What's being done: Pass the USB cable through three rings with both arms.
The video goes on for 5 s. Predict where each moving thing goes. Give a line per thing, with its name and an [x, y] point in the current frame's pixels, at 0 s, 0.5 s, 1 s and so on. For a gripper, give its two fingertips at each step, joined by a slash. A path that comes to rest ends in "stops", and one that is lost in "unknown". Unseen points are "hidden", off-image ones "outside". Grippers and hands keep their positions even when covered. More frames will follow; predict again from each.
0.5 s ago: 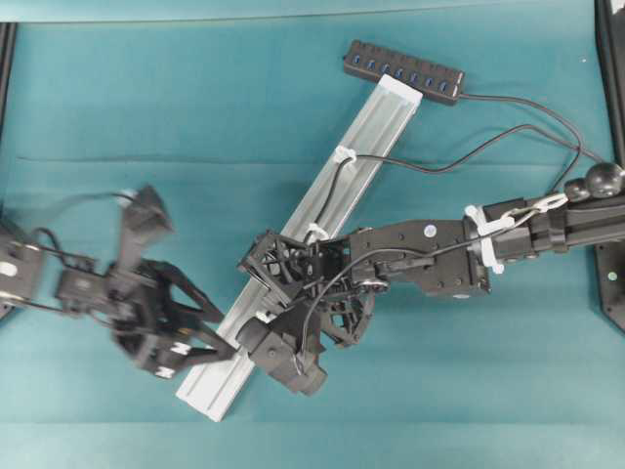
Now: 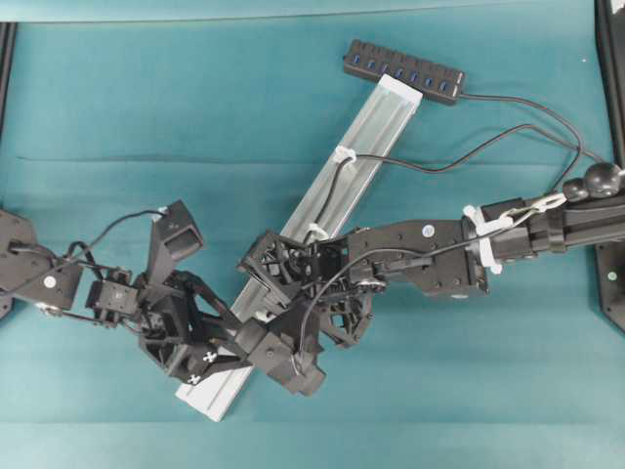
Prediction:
black USB cable: [439, 170] [439, 170] [439, 170] [439, 170] [439, 170] [438, 169] [429, 164] [418, 156] [404, 151] stops
robot's left gripper: [244, 319]/[260, 360] [247, 322]/[261, 359] [262, 334]/[266, 347] [259, 335]/[261, 343] [259, 335]/[261, 343] [257, 335]/[260, 342] [247, 339]/[250, 346] [230, 360]/[232, 366] [203, 354]/[205, 360] [203, 354]/[205, 360] [202, 342]/[206, 357]
robot's right gripper: [275, 313]/[269, 308] [274, 312]/[268, 307] [274, 311]/[268, 306] [276, 311]/[270, 306] [275, 307]/[269, 302] [296, 318]/[252, 273] [279, 297]/[245, 246] [293, 276]/[265, 222] [278, 251]/[260, 190] [270, 246]/[262, 181] [281, 230]/[281, 165]

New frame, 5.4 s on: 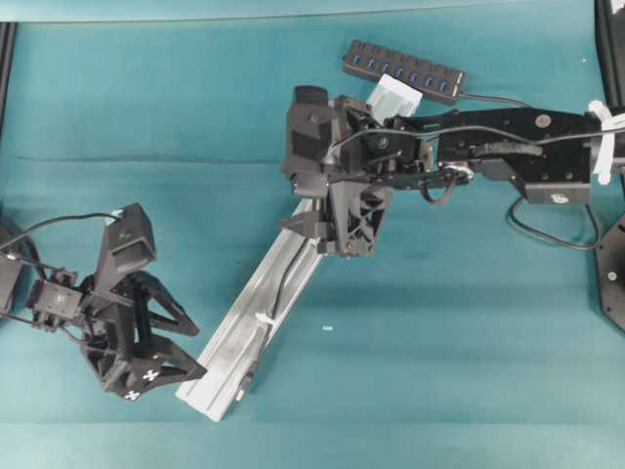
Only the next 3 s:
robot's left gripper: [200, 327]/[209, 375] [202, 272]/[199, 332] [172, 173]/[172, 236] [140, 130]/[143, 199] [112, 101]/[117, 177] [105, 105]/[110, 180] [105, 106]/[110, 181]
robot's right gripper: [283, 226]/[285, 162] [296, 217]/[303, 153] [322, 190]/[333, 124] [381, 143]/[396, 73] [435, 153]/[450, 82] [482, 184]/[491, 119] [510, 185]/[516, 117]

